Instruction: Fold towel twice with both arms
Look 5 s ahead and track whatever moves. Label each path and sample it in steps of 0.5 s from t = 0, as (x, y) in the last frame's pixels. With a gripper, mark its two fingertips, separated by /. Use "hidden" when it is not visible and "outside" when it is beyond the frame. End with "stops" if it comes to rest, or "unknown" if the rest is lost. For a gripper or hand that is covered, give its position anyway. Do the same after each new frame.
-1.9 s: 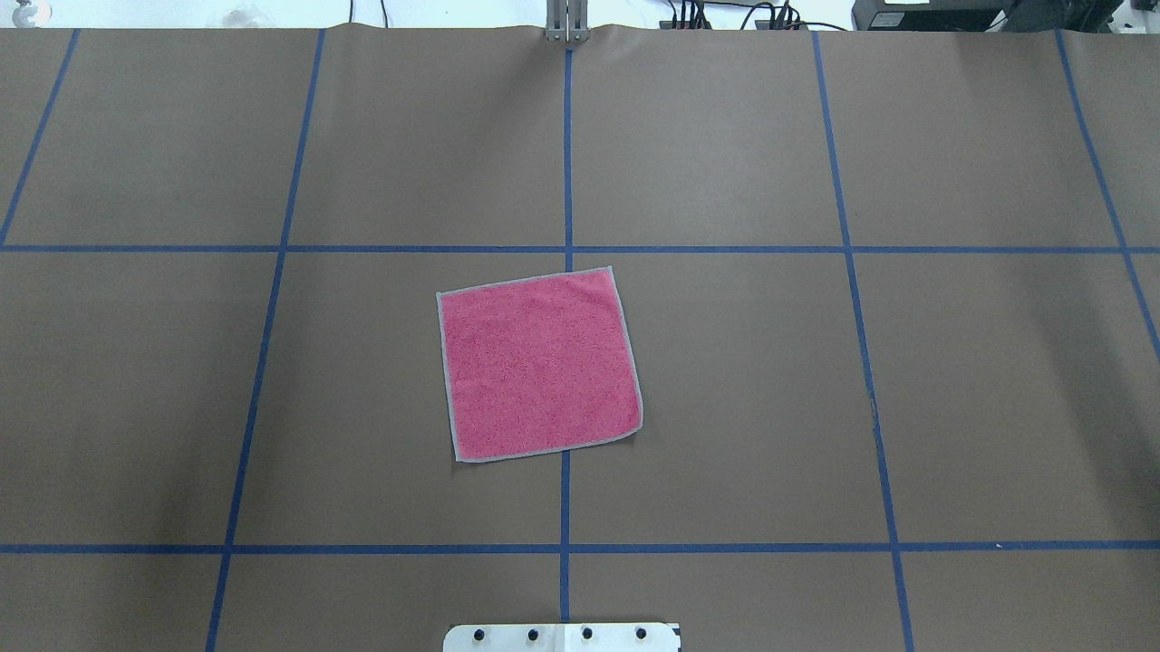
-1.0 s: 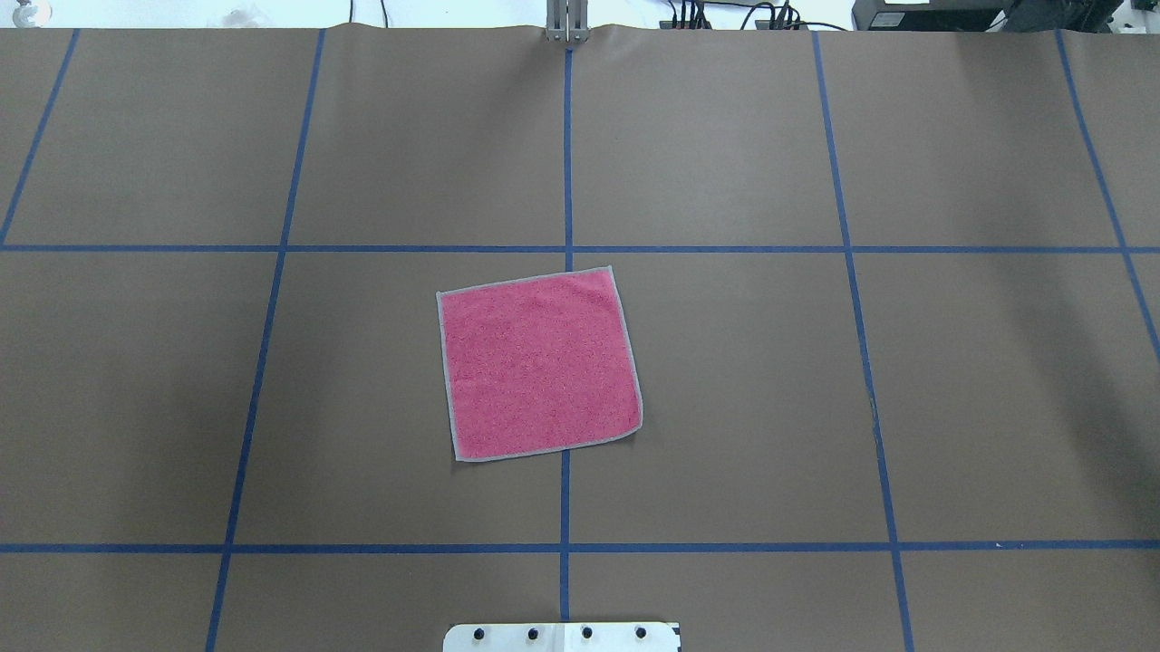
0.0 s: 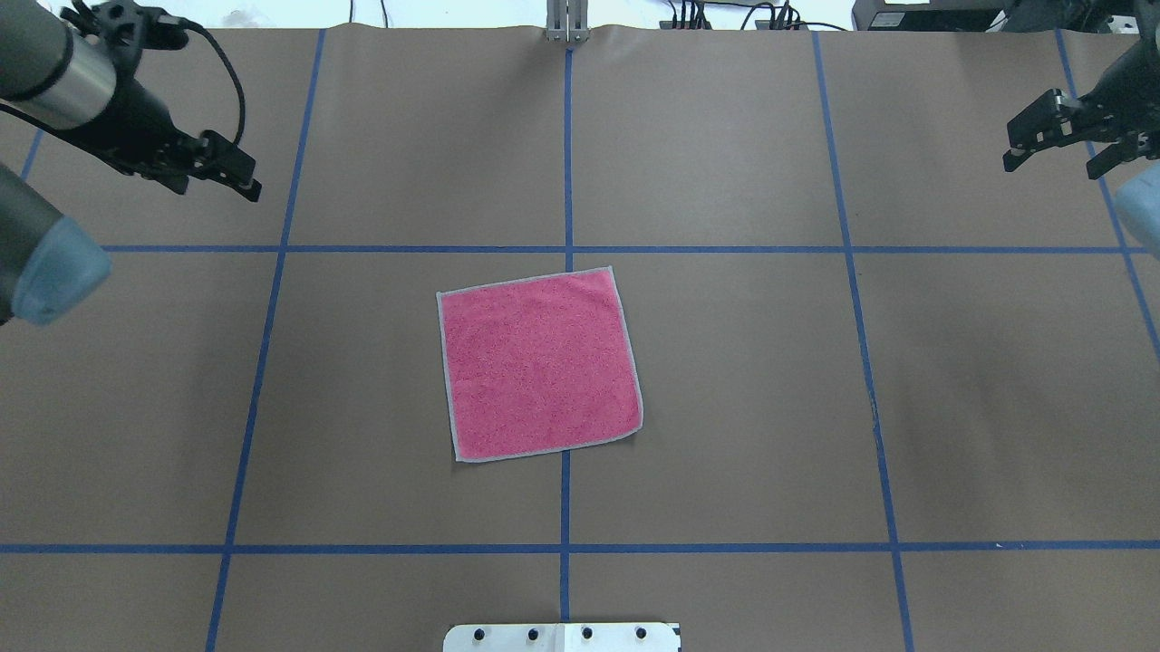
robot's left gripper: (184, 186)/(251, 193) (331, 300)/(395, 280) (397, 358)/(456, 328) (417, 387)/(472, 353) (409, 399)/(463, 365) (412, 406)/(466, 373) stops
robot's right gripper: (1009, 167)/(1087, 172) (939, 192)/(1009, 202) (888, 217)/(950, 234) (821, 256)/(870, 282) (731, 329)/(778, 356) (667, 390)/(716, 411) (630, 405)/(683, 425) (616, 415)/(670, 434) (607, 413)/(659, 432) (609, 415)/(651, 430) (617, 420)/(634, 426)

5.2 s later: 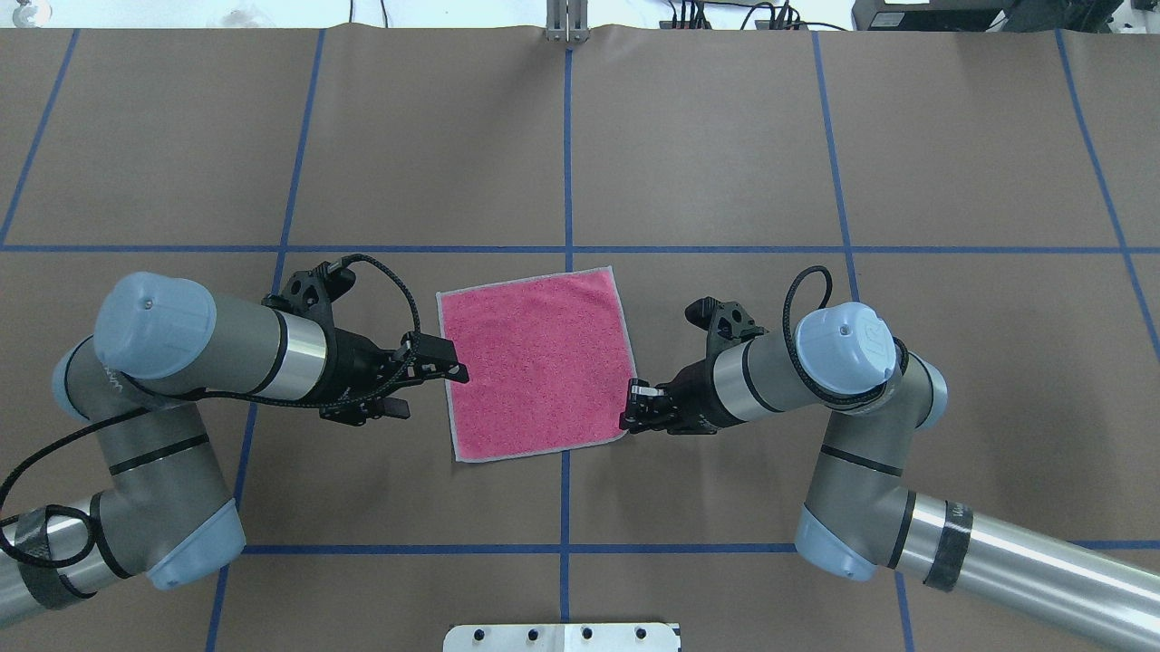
pink and grey towel: (540, 364) (540, 364) (540, 364) (540, 364) (540, 364) (540, 364) (540, 364) (541, 368) (544, 363) (547, 353) (549, 341)
robot's left gripper: (412, 409)/(466, 376) (415, 411)/(469, 379) (428, 440)/(483, 410) (439, 463)/(494, 436) (454, 460)/(494, 441) (457, 459)/(490, 442) (471, 453)/(480, 448) (477, 451)/(478, 451) (477, 452)/(477, 452) (490, 422)/(490, 422) (482, 373)/(482, 373)
robot's right gripper: (620, 421)/(632, 426) (625, 423)/(625, 423) (623, 421)/(623, 421) (623, 420)/(623, 420) (623, 420)/(623, 420) (623, 420)/(623, 420) (624, 420)/(624, 420) (624, 419)/(624, 419) (632, 425)/(632, 425) (633, 413)/(633, 414) (643, 370)/(644, 370)

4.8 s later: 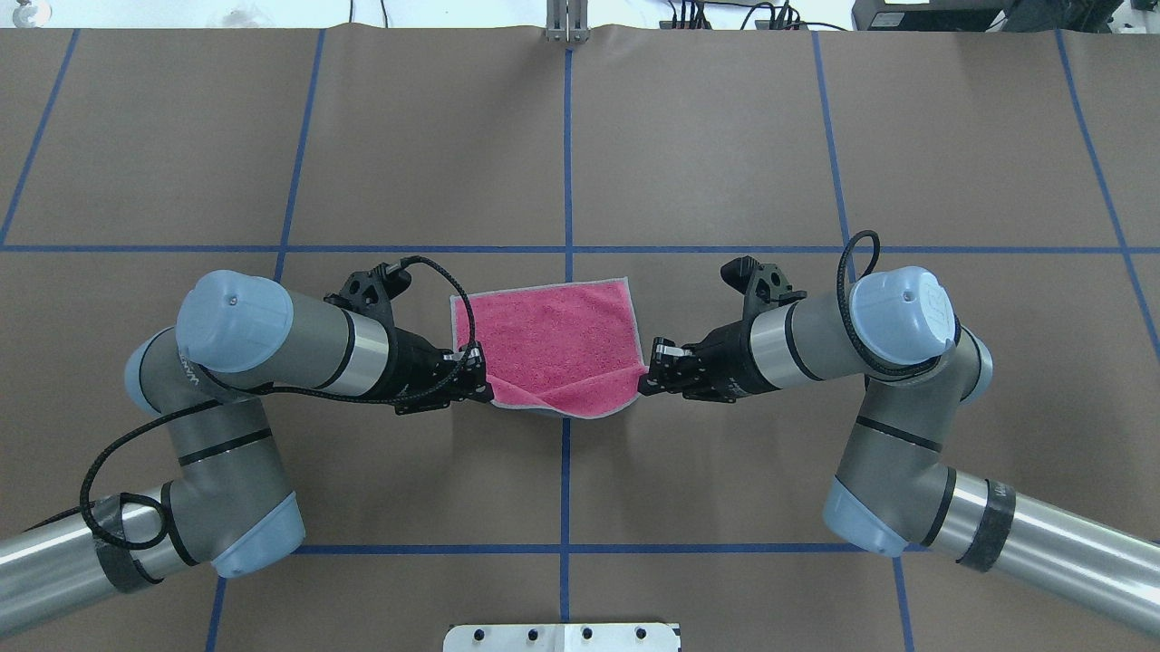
pink and grey towel: (549, 348) (549, 334) (547, 328) stops
robot's left gripper: (490, 396)/(490, 396) (478, 355)/(478, 355) (470, 342)/(471, 342) (464, 342)/(464, 342) (459, 341)/(460, 341) (456, 335)/(456, 335) (459, 327)/(459, 327) (459, 327)/(459, 326) (451, 332)/(469, 319) (433, 338)/(483, 303) (433, 326)/(483, 289)
robot's right gripper: (641, 388)/(641, 388) (640, 352)/(640, 352) (636, 318)/(636, 318) (622, 302)/(622, 302) (624, 299)/(624, 300) (626, 297)/(626, 297) (624, 294)/(625, 294) (625, 293)/(625, 293) (617, 285)/(631, 294) (599, 269)/(644, 300) (604, 263)/(652, 299)

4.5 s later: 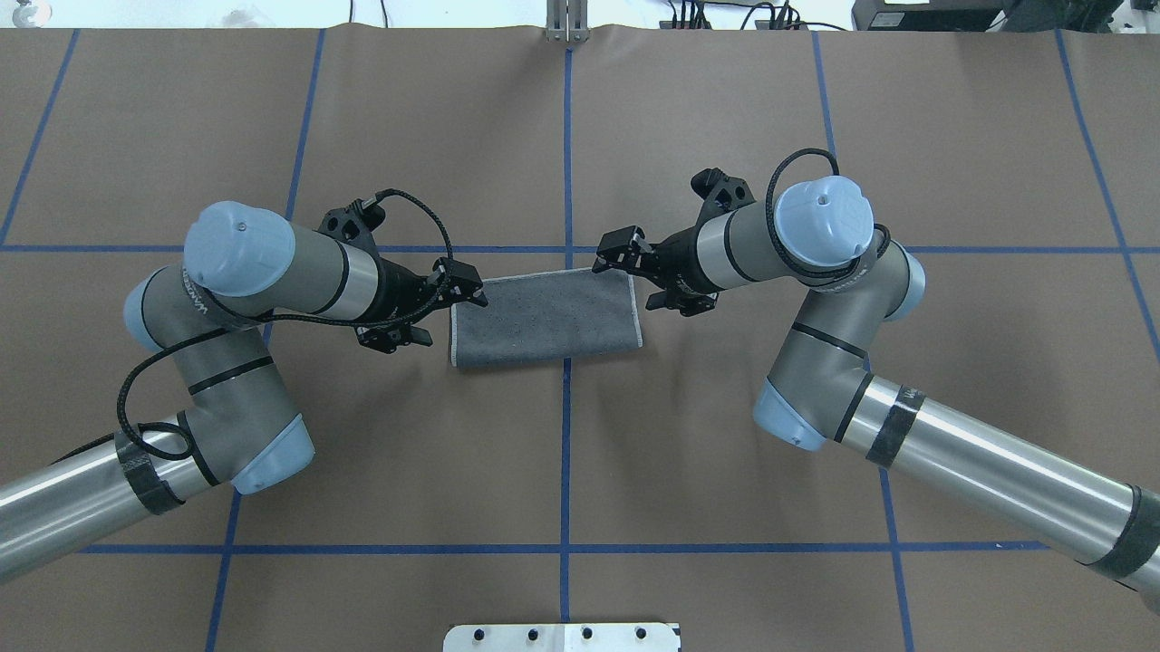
pink and grey towel: (546, 319) (546, 319) (546, 319) (545, 319) (548, 318) (567, 321) (556, 376) (536, 437) (535, 449) (535, 462) (535, 462)
robot's left gripper: (433, 338)/(483, 303) (433, 326)/(483, 289) (426, 295)/(477, 255) (423, 285)/(475, 244) (420, 284)/(472, 243) (415, 276)/(467, 235) (406, 269)/(458, 226) (397, 271)/(449, 228) (397, 272)/(449, 229) (400, 274)/(453, 231) (403, 281)/(456, 237)
robot's right gripper: (599, 269)/(644, 300) (604, 263)/(652, 299) (607, 300)/(658, 336) (606, 324)/(650, 353) (628, 332)/(629, 332) (651, 328)/(652, 329) (605, 433)/(606, 434) (532, 503)/(533, 503) (494, 491)/(514, 501) (494, 415)/(552, 451) (574, 303)/(633, 346)

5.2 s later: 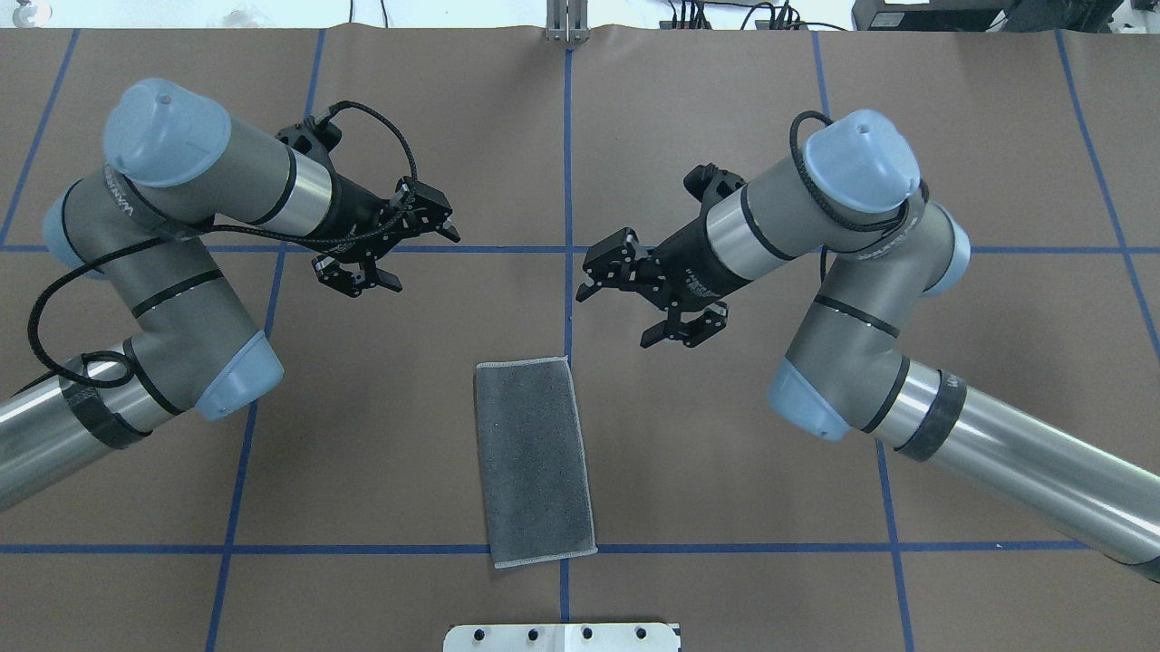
robot's left gripper: (408, 305)/(461, 260) (449, 429)/(507, 389) (470, 537)/(531, 500) (472, 561)/(533, 526) (481, 578)/(531, 551) (489, 583)/(534, 558) (495, 581)/(537, 559) (501, 577)/(537, 558) (500, 572)/(534, 554) (509, 565)/(526, 556) (521, 553)/(522, 553)
robot's right gripper: (620, 273)/(677, 314) (711, 229)/(765, 268) (738, 220)/(792, 259) stops

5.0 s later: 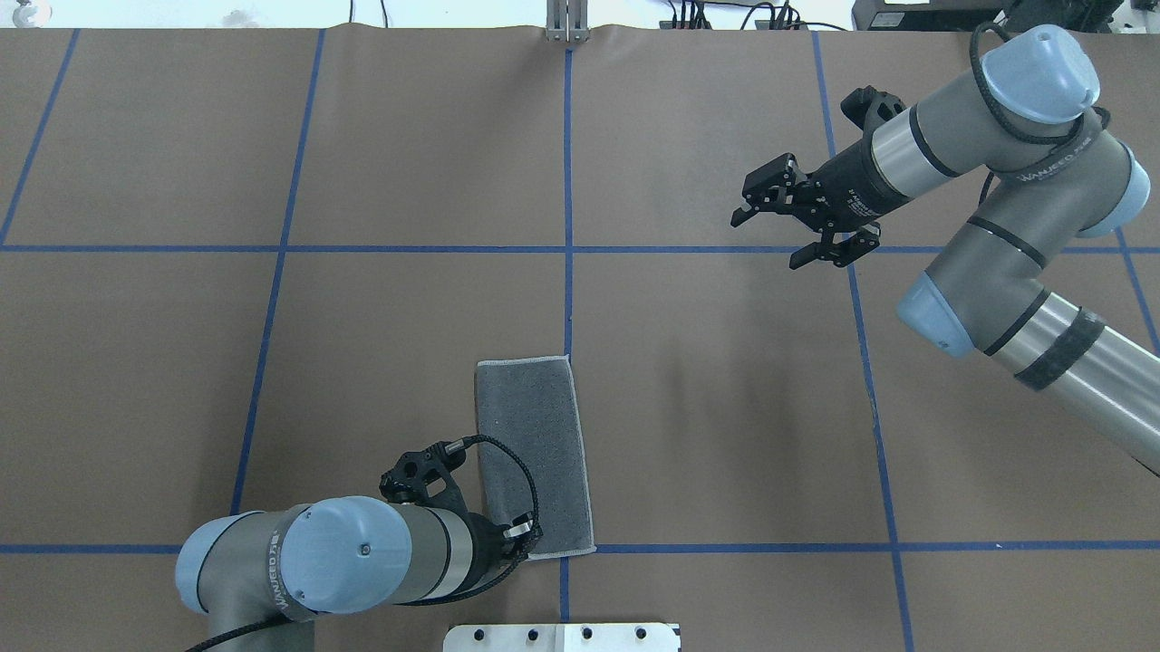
pink and grey towel: (535, 460) (532, 435) (534, 410) (542, 388) (539, 378) (538, 373) (528, 369) (519, 359) (512, 348) (506, 337) (494, 320)
robot's left gripper: (521, 551)/(522, 551) (525, 494)/(526, 494) (537, 427)/(538, 427) (561, 379)/(561, 378) (554, 346)/(554, 346) (547, 338)/(548, 337) (522, 341)/(523, 340) (515, 325)/(516, 325) (508, 313)/(509, 312) (500, 302)/(500, 301) (488, 285)/(489, 284)
robot's right gripper: (735, 223)/(788, 262) (729, 234)/(783, 271) (725, 237)/(779, 274) (723, 240)/(776, 276) stops

